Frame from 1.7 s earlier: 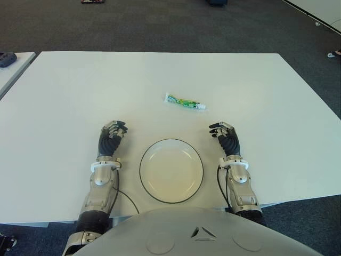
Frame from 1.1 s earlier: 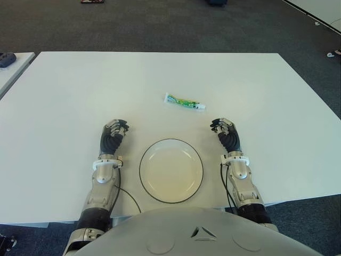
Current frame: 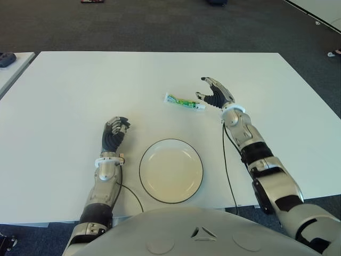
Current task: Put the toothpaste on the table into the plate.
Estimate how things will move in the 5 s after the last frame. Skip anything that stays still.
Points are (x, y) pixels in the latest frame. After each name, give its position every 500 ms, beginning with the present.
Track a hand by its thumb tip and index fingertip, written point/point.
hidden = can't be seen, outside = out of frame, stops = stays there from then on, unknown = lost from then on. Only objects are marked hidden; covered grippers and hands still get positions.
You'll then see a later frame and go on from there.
left robot hand: (125, 124)/(128, 127) (124, 125)/(127, 128) (123, 126)/(126, 129) (122, 126)/(125, 129) (121, 127)/(124, 130) (120, 127)/(123, 130) (120, 127)/(123, 130) (119, 126)/(123, 129) (119, 126)/(123, 129) (118, 127)/(121, 130) (114, 128)/(118, 131)
right robot hand: (196, 93)/(201, 78) (195, 92)/(201, 79) (195, 90)/(200, 79) (194, 91)/(199, 81) (193, 96)/(197, 85) (191, 103)/(192, 91) (189, 110)/(189, 97) (187, 112)/(185, 99) (180, 113)/(180, 99) (177, 111)/(178, 96) (178, 110)/(181, 92)

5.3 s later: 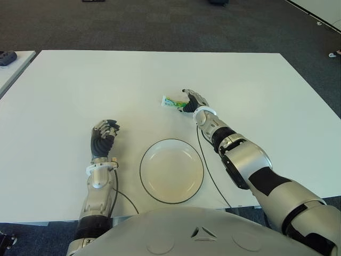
right robot hand: (178, 109)/(183, 91) (178, 107)/(182, 92) (178, 104)/(181, 90) (178, 102)/(180, 87) (181, 106)/(180, 91) (182, 106)/(180, 93) (181, 107)/(181, 95) (180, 110)/(180, 98) (179, 114)/(178, 101) (179, 115)/(177, 99) (180, 115)/(176, 97)

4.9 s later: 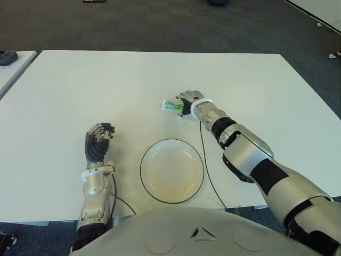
green toothpaste tube: (182, 108) (182, 108) (182, 108) (182, 103) (183, 97) (183, 92) (169, 70) (165, 69) (161, 106) (166, 145) (172, 158)
right robot hand: (180, 115)/(176, 97) (180, 115)/(176, 97) (181, 111)/(179, 103) (180, 106)/(179, 98) (180, 101)/(178, 93) (180, 95)/(178, 88) (169, 76)/(167, 65) (167, 76)/(164, 63) (166, 110)/(158, 100) (171, 148)/(160, 140) (176, 161)/(158, 152)

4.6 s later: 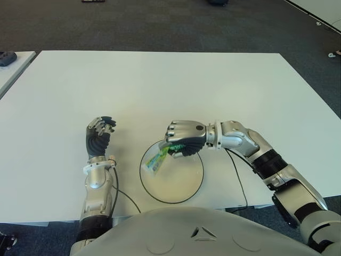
green toothpaste tube: (167, 153) (173, 159) (178, 165) (182, 170) (177, 169) stops
right robot hand: (173, 155)/(160, 148) (177, 162)/(158, 154) (182, 169)/(156, 159) (185, 185)/(150, 161) (182, 189)/(143, 161) (178, 180)/(135, 146) (172, 162)/(128, 121) (175, 139)/(142, 87) (182, 108)/(173, 77) (196, 94)/(194, 86) (205, 99)/(200, 97)

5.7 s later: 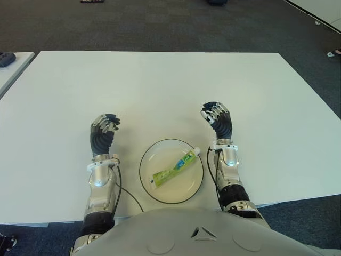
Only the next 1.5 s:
right robot hand: (201, 111)/(202, 110) (205, 113)/(202, 117) (208, 115)/(205, 120) (212, 118)/(207, 123)

